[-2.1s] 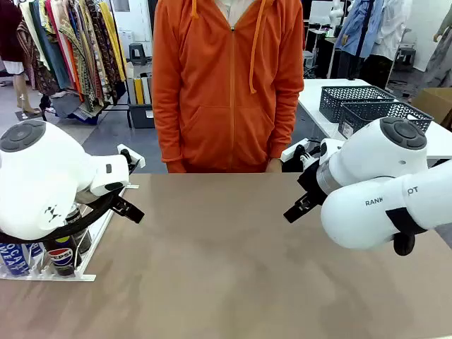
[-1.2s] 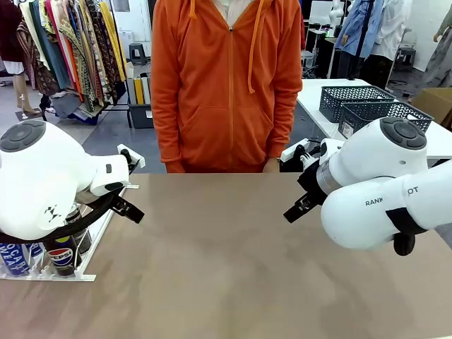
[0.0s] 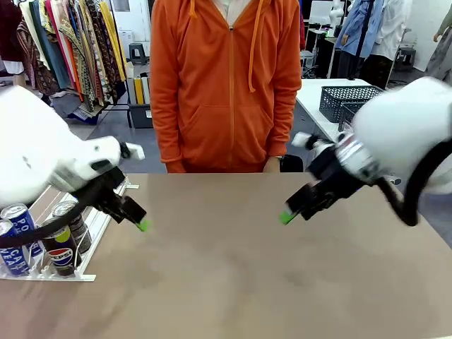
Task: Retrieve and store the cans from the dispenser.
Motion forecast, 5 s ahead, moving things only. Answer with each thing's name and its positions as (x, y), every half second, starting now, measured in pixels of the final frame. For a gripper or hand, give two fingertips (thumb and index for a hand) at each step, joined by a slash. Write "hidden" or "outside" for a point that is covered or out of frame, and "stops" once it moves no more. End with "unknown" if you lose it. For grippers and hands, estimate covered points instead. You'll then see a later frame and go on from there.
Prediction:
dark gray plastic basket: (386, 124) (386, 124) (386, 124) (386, 124) (399, 143) (332, 195) (327, 205) stops
hand on the left: (186, 183)/(181, 194) (247, 160)/(247, 170) (308, 138)/(313, 147) (369, 115)/(379, 124) (355, 125)/(367, 136) (285, 146)/(282, 162) (265, 155)/(268, 171) (197, 174)/(193, 184) (177, 182)/(173, 191) outside outside
hand on the right: (264, 174)/(268, 185) (289, 149)/(295, 157) (315, 125)/(323, 130) (340, 100)/(350, 102) (362, 109)/(376, 109) (337, 146)/(351, 155) (332, 148)/(338, 155) (268, 170)/(273, 179) (257, 172)/(261, 182) stops
robot's left gripper: (145, 227)/(123, 218) outside/(6, 157) outside outside outside outside outside outside (11, 233)/outside (24, 234)/outside (22, 234)/outside
robot's right gripper: (306, 217)/(284, 218) (406, 165)/(410, 135) outside outside stops

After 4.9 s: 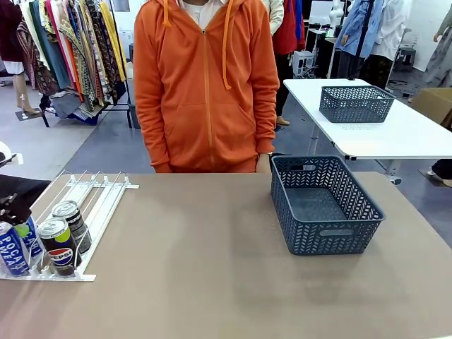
blue Pocari Sweat can: (11, 248) (11, 248) (10, 247) (9, 245) hidden hidden (15, 191) (141, 188) (209, 233) (209, 239) (208, 243)
blue Pocari Sweat can: (23, 231) (23, 231) (23, 231) (23, 231) (13, 244) stops
hand on the left: outside outside outside (192, 182)/(187, 191) (219, 177)/(214, 187) (218, 177)/(213, 186) (215, 180)/(210, 189) outside outside outside outside
hand on the right: (256, 173)/(261, 183) (259, 170)/(264, 179) (267, 169)/(272, 178) (276, 167)/(280, 177) (294, 166)/(298, 176) (295, 167)/(299, 177) (294, 168)/(297, 178) (292, 168)/(295, 178) (289, 169)/(292, 179) (286, 170)/(290, 180) (284, 170)/(287, 180)
robot's left gripper: (23, 234)/outside (23, 234)/outside (17, 237)/outside (16, 234)/outside outside outside outside (143, 177)/(122, 172) (219, 228)/(202, 218) (219, 236)/(203, 225) (223, 236)/(200, 220)

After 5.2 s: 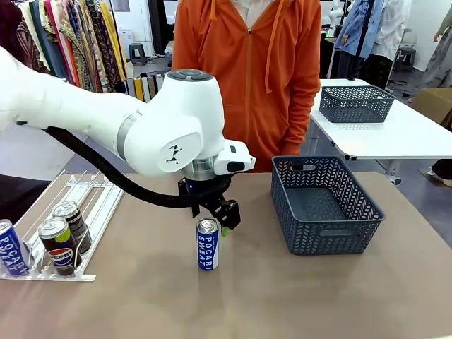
blue Pocari Sweat can: (208, 244) (208, 244) (208, 244) (217, 234) (268, 192) (317, 179) (321, 179) stops
hand on the left: outside outside (219, 174)/(217, 186) (230, 211)/(220, 225) (277, 167)/(268, 180) (327, 159)/(321, 169) (301, 140)/(297, 150) (250, 159)/(246, 168) (218, 171)/(214, 180) (215, 172)/(211, 180) (202, 174)/(197, 183)
hand on the right: (282, 170)/(286, 180) (281, 170)/(285, 180) (281, 170)/(284, 179) (283, 167)/(286, 176) (288, 165)/(292, 175) (295, 160)/(298, 171) (300, 166)/(303, 175) (304, 168)/(308, 177) (306, 168)/(309, 178) (302, 168)/(305, 177) (289, 169)/(293, 179)
robot's left gripper: (225, 234)/(198, 215) (178, 185)/(155, 174) (6, 174)/(7, 185) outside outside outside outside outside outside (15, 224)/outside (26, 236)/outside

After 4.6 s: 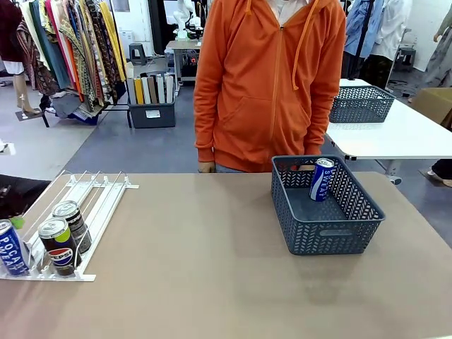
blue Pocari Sweat can: (11, 247) (11, 247) (11, 248) (11, 248) (9, 245) (2, 212) hidden (5, 181) (117, 172) (170, 197) (202, 232)
hand on the left: (215, 172)/(210, 180) (199, 175)/(194, 184) (190, 177)/(185, 186) (186, 178)/(182, 188) (190, 179)/(185, 189) (195, 179)/(190, 189) (196, 179)/(191, 189) (196, 179)/(191, 189) (196, 179)/(191, 189) outside outside
hand on the right: (302, 167)/(304, 177) (286, 169)/(290, 179) (279, 170)/(282, 180) (277, 170)/(280, 180) (281, 170)/(285, 180) (286, 170)/(289, 180) stops
robot's left gripper: (19, 226)/outside (27, 237)/outside (26, 236)/outside (18, 242)/outside (17, 241)/outside outside outside outside (120, 159)/(100, 152) (223, 221)/(208, 210) (221, 251)/(209, 236)

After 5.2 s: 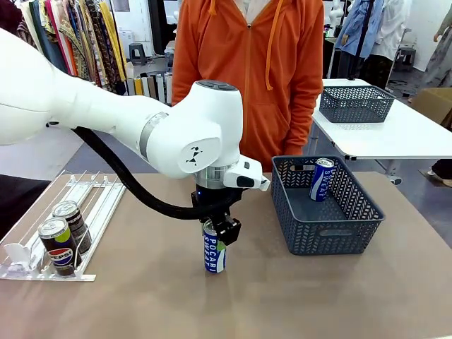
blue Pocari Sweat can: (215, 246) (215, 248) (215, 249) (215, 249) (236, 225) (262, 194) (286, 175) (290, 182) stops
hand on the left: outside outside (196, 176)/(191, 185) (202, 161)/(203, 171) (231, 156)/(230, 168) (266, 154)/(261, 167) (295, 154)/(288, 167) (288, 167)/(280, 175) (241, 153)/(236, 157) (214, 169)/(210, 176) (222, 174)/(218, 183)
hand on the right: (285, 170)/(289, 180) (285, 170)/(289, 180) (285, 170)/(288, 180) (282, 170)/(286, 180) (280, 167)/(283, 177) (277, 163)/(280, 173) (281, 160)/(284, 171) (288, 164)/(292, 174) (296, 167)/(299, 177) (302, 167)/(305, 177) (308, 169)/(311, 179)
robot's left gripper: (221, 248)/(208, 234) (223, 247)/(208, 231) (227, 237)/(204, 215) (142, 157)/(120, 154) outside outside outside outside (39, 193)/(7, 198) (68, 205)/(29, 209) (73, 226)/(35, 228)

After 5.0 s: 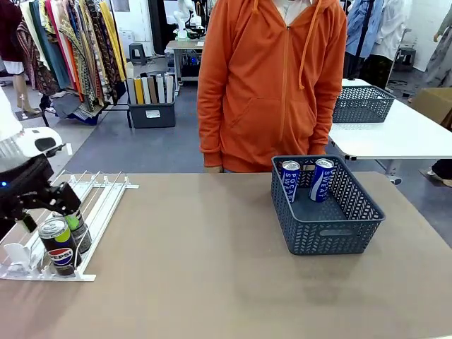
dark gray plastic basket: (327, 205) (327, 205) (337, 198) (361, 183) (389, 143) (390, 130) stops
blue Pocari Sweat can: (321, 179) (321, 179) (327, 174) (342, 162) (361, 134) (364, 123) stops
blue Pocari Sweat can: (289, 182) (289, 182) (298, 178) (319, 168) (362, 144) (375, 131) (379, 129) stops
black Pepsi can: (60, 246) (60, 246) (59, 247) (58, 247) (54, 237) (23, 186) (18, 174) (49, 181) (173, 193) (206, 213) (225, 225)
black Pepsi can: (73, 227) (73, 227) (73, 227) (73, 227) (73, 228) (62, 243) (60, 246) stops
hand on the left: (222, 174)/(218, 183) (251, 164)/(246, 178) (286, 153)/(283, 173) (308, 148)/(311, 165) (355, 131)/(365, 142) (371, 124)/(381, 130) (331, 141)/(331, 150) (230, 178)/(225, 187) (219, 169)/(216, 174) outside outside
hand on the right: (308, 169)/(311, 179) (321, 160)/(328, 171) (339, 147)/(352, 159) (344, 138)/(357, 143) (346, 117)/(356, 114) (343, 107)/(352, 108) (325, 124)/(332, 124) (297, 172)/(302, 180) (299, 175)/(303, 184) (304, 173)/(308, 182) (307, 172)/(311, 182)
robot's left gripper: (73, 226)/(35, 228) (72, 236)/(34, 238) (72, 233)/(38, 235) (67, 235)/(42, 236) (63, 222)/(37, 223) (19, 164)/outside (11, 150)/outside (30, 153)/(1, 158) (195, 185)/(171, 182) (230, 212)/(210, 203) (237, 219)/(217, 211)

